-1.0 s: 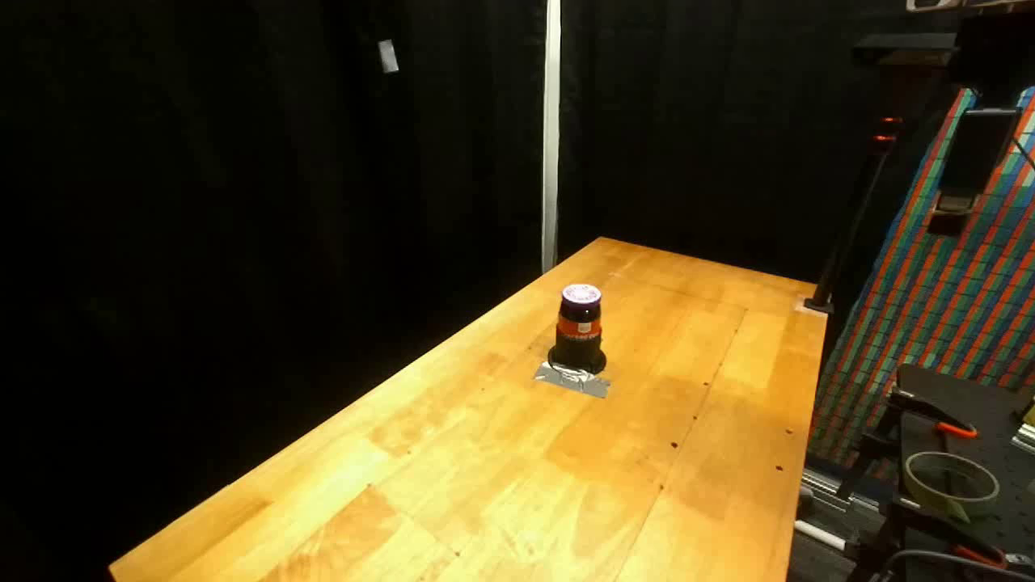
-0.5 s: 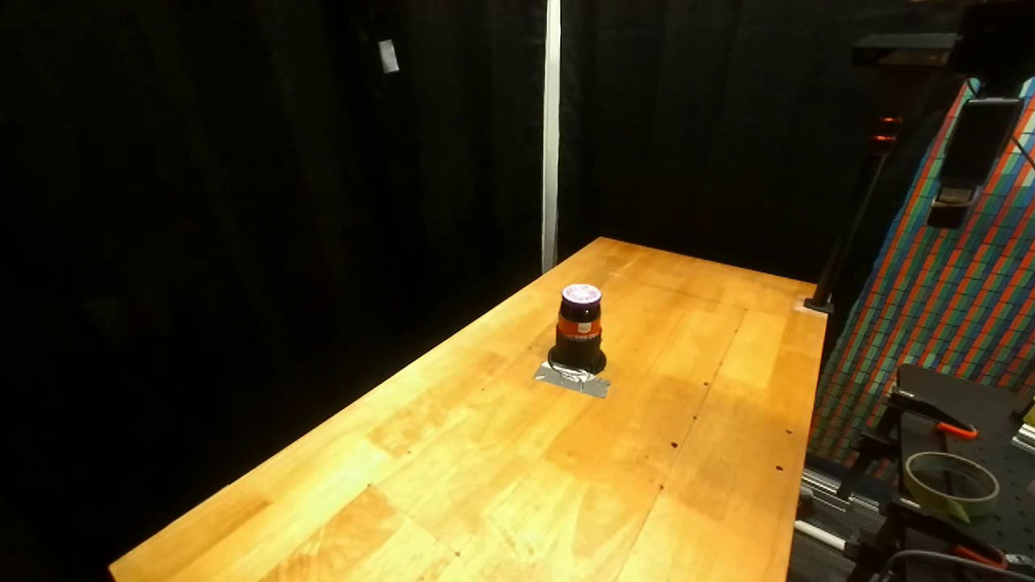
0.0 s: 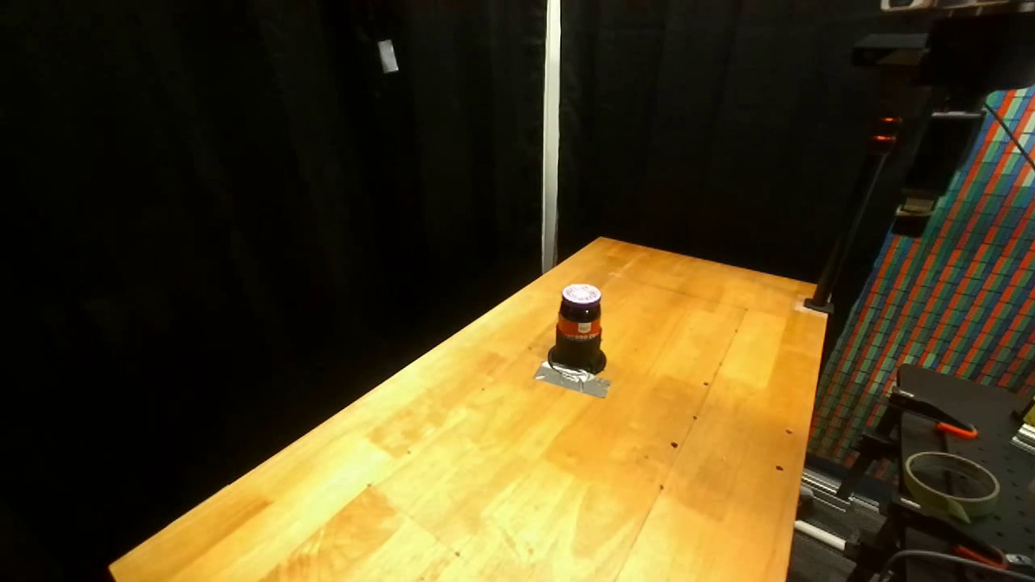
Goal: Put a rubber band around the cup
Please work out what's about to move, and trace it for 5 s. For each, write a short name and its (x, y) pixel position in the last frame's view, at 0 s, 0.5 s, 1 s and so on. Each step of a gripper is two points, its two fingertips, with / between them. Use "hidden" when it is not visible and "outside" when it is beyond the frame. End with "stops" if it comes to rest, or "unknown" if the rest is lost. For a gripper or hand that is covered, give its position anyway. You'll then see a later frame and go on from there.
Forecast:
thin rubber band: (909, 215) (730, 239) (611, 254) (572, 269) (567, 280) (565, 290) (572, 293) (581, 295) (593, 299) (600, 309) (593, 315)
gripper: (921, 201)/(907, 230) (743, 225)/(723, 256) (626, 248)/(598, 272) (586, 264)/(554, 284) (581, 274)/(549, 293) (581, 291)/(548, 308) (597, 300)/(563, 317) (601, 297)/(566, 313) (615, 301)/(580, 315) (631, 316)/(598, 332) (619, 333)/(605, 340)

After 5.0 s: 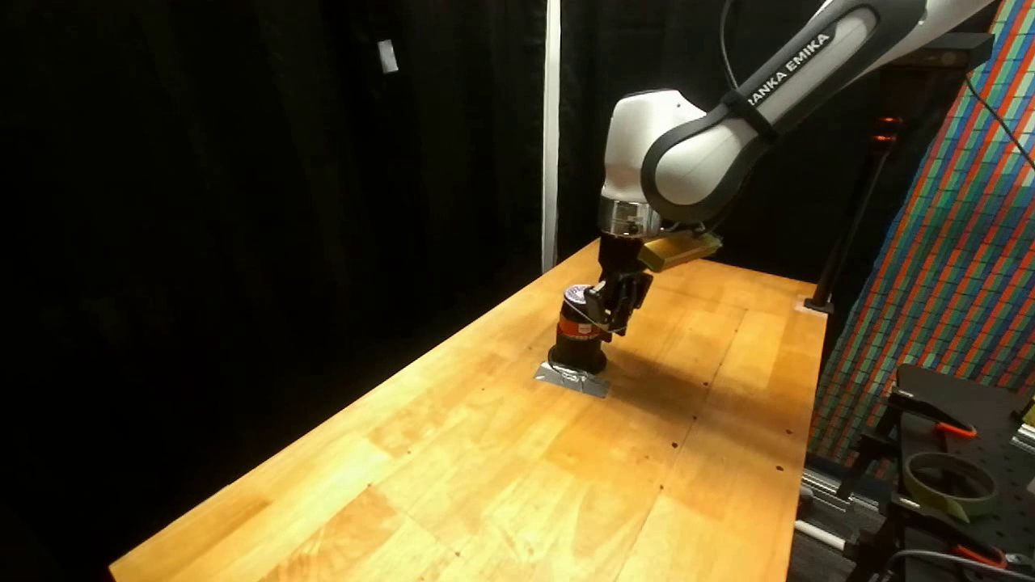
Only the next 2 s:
gripper: (619, 333)/(605, 340) (617, 333)/(611, 335) (617, 315)/(612, 316) (616, 320)/(611, 320) (616, 325)/(612, 325)

